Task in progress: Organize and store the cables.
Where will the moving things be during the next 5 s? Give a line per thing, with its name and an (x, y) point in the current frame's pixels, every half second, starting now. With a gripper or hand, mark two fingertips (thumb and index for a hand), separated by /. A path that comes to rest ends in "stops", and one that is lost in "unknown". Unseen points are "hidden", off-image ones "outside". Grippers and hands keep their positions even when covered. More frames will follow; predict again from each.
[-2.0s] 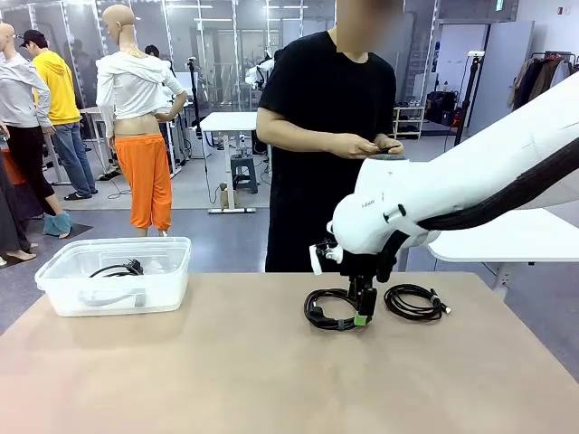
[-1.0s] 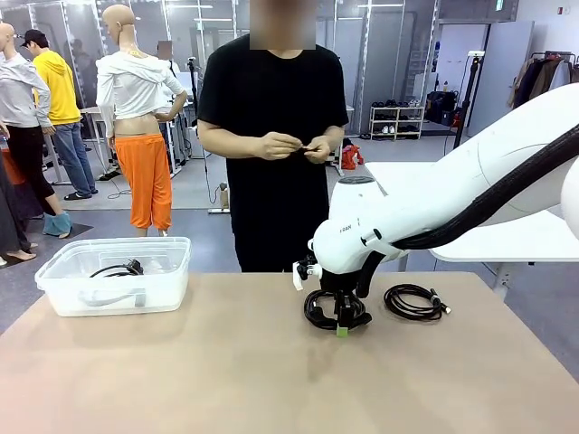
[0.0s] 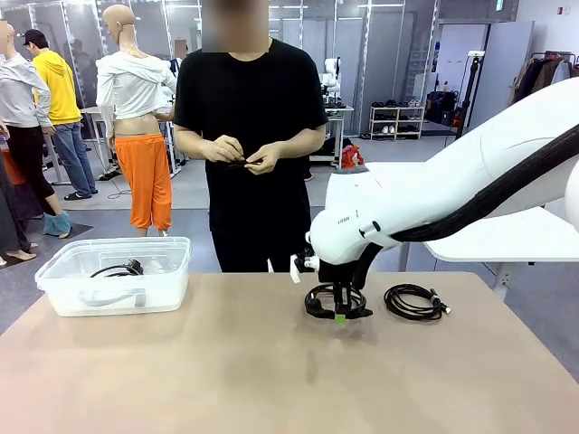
coiled black power cord: (337, 302) (322, 279) (300, 302) (278, 325) (265, 338) stops
coiled black USB cable: (240, 164) (247, 161) (261, 157) (276, 153) (287, 151) stops
hand on the left: (242, 152)/(242, 159) (247, 152)/(246, 165) (261, 151)/(260, 161) (275, 149)/(275, 158) (286, 148)/(285, 155) (288, 146)/(287, 153) (288, 146)/(289, 155) (286, 146)/(286, 154) stops
hand on the right: (248, 160)/(245, 165) (253, 157)/(252, 164) (266, 154)/(264, 160) (279, 150)/(277, 156) (289, 146)/(288, 152) stops
robot's left gripper: outside outside outside outside outside outside (5, 290)/(23, 254) (101, 315)/(123, 272) (203, 337)/(212, 294) (242, 351)/(246, 310) (244, 350)/(248, 309)
robot's right gripper: (341, 317)/(341, 322) (321, 294)/(320, 299) (266, 322)/(265, 327) (263, 342)/(261, 349) (272, 332)/(264, 354) (285, 308)/(274, 333) (346, 275)/(342, 302) (473, 283)/(479, 312) outside outside outside

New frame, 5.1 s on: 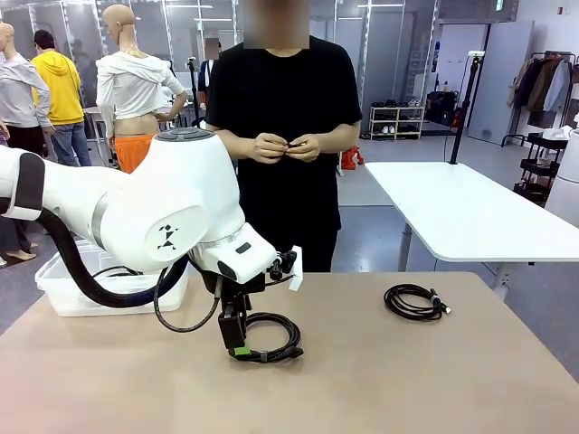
coiled black power cord: (265, 338) (265, 338) (265, 338) (265, 338) (265, 338) (265, 338) (254, 327) (217, 259) (214, 262) (195, 264) (121, 239)
coiled black USB cable: (288, 147) (287, 147) (288, 147) (286, 146) (288, 147) (289, 148) (290, 146) (290, 145) (291, 146) (288, 165) (286, 173)
hand on the left: (286, 143)/(286, 149) (286, 142)/(285, 148) (288, 140)/(286, 145) (286, 142)/(284, 147) (287, 144)/(285, 148) (289, 145)/(287, 150) (290, 144)/(287, 150) (289, 141)/(287, 148) (290, 144)/(290, 151) (289, 162)/(287, 171) (278, 172)/(280, 180)
hand on the right: (290, 144)/(288, 150) (290, 144)/(287, 149) (289, 142)/(285, 149) (289, 141)/(286, 148) (291, 142)/(289, 148) (293, 143)/(291, 148) (293, 139)/(292, 145) (295, 138)/(294, 144) (293, 141)/(295, 146) (290, 163)/(292, 168) (294, 169)/(297, 175)
robot's left gripper: (244, 350)/(248, 309) (250, 353)/(253, 315) (258, 362)/(260, 328) (263, 374)/(261, 342) (264, 367)/(263, 362) (264, 362)/(264, 358) (256, 349)/(256, 345) (213, 285)/(215, 279) (209, 289)/(211, 282) (191, 288)/(193, 282) (103, 249)/(107, 244)

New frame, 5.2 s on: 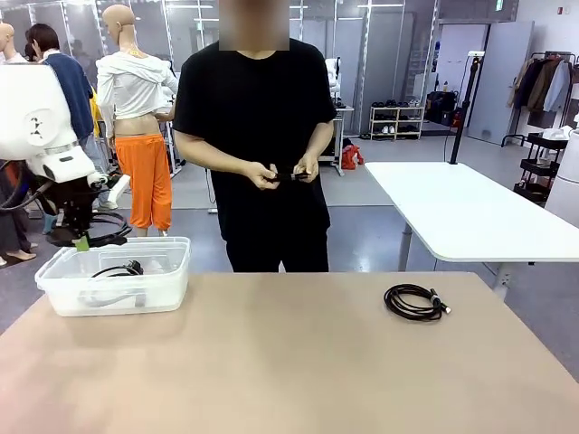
coiled black power cord: (91, 230) (98, 250) (104, 270) (109, 286) stops
coiled black USB cable: (286, 176) (301, 199) (316, 222) (331, 248) (350, 288) (369, 329) (384, 362) stops
hand on the left: (274, 175)/(278, 184) (286, 195)/(291, 206) (297, 214)/(304, 228) (304, 232)/(311, 248) (289, 245)/(291, 258) (274, 258)/(272, 267) (263, 268)/(257, 274) (266, 263)/(261, 271) (269, 258)/(265, 267) (267, 255)/(263, 265) (246, 260)/(242, 268)
hand on the right: (295, 171)/(299, 178) (311, 193)/(317, 203) (327, 216)/(335, 228) (340, 235)/(348, 249) (340, 241)/(343, 252) (339, 246)/(337, 255) (342, 251)/(336, 258) (354, 256)/(352, 263) (366, 261)/(367, 268) (372, 265)/(376, 272) (351, 266)/(355, 273)
robot's left gripper: (83, 249)/(87, 244) (91, 276)/(93, 271) (93, 279)/(100, 263) (90, 262)/(96, 243) (88, 261)/(95, 241) (88, 261)/(95, 241) (88, 261)/(95, 241) (90, 249)/(97, 231) (22, 244)/(41, 223) outside outside

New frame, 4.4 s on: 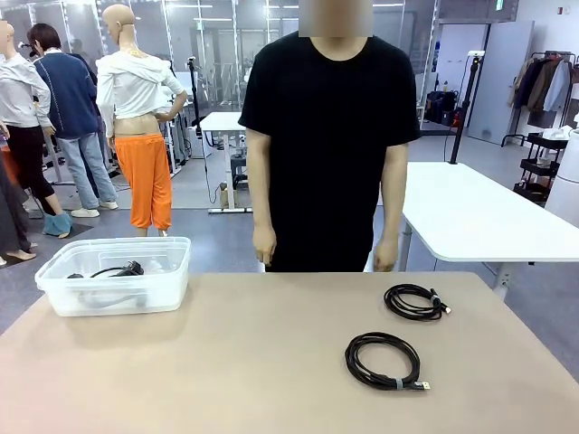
coiled black USB cable: (384, 362) (384, 362) (384, 362) (384, 362) (384, 362) (384, 362) (384, 362) (384, 362) (384, 362) (384, 360) (377, 346)
hand on the left: (271, 254)/(268, 264) (251, 259)/(246, 268) (230, 264)/(224, 271) (209, 269)/(203, 275) (220, 269)/(215, 275) (222, 269)/(217, 275) stops
hand on the right: (376, 265)/(380, 272) (355, 266)/(359, 273) (334, 267)/(338, 273) (313, 268)/(318, 274) (313, 268)/(316, 274) (317, 268)/(320, 274) stops
robot's right gripper: outside outside outside outside (456, 334)/(490, 379) (408, 355)/(428, 397) (398, 366)/(412, 407) (404, 382)/(415, 416) (403, 385)/(410, 410) (400, 394)/(402, 400) (386, 362)/(386, 362)

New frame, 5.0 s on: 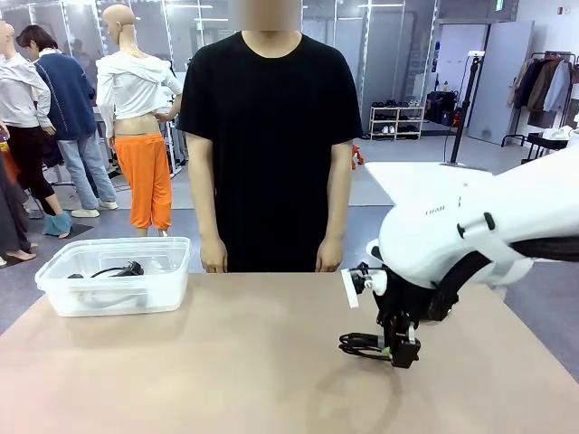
coiled black USB cable: (377, 346) (366, 342) (352, 344) (298, 338) (285, 347) (285, 354) (292, 367) (295, 389) stops
robot's right gripper: (386, 362)/(386, 362) (360, 338)/(360, 338) (347, 327)/(347, 327) (292, 318)/(292, 318) (285, 348)/(286, 361) (289, 359)/(291, 377) (295, 346)/(297, 380) (312, 336)/(310, 369) (373, 307)/(372, 339) (486, 295)/(489, 324) outside

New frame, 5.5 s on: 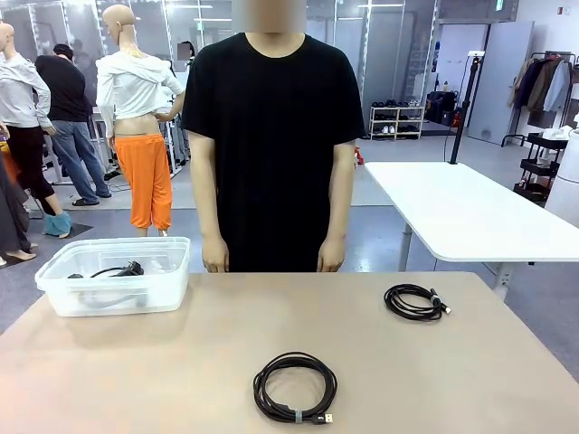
robot's left gripper: outside (45, 281)/(87, 246) (173, 349)/(204, 304) (215, 378)/(238, 331) (212, 370)/(234, 323) (262, 386)/(271, 339) (282, 418)/(281, 370) (291, 432)/(287, 386) (298, 425)/(296, 402) (302, 423)/(300, 409) (304, 393)/(303, 385)

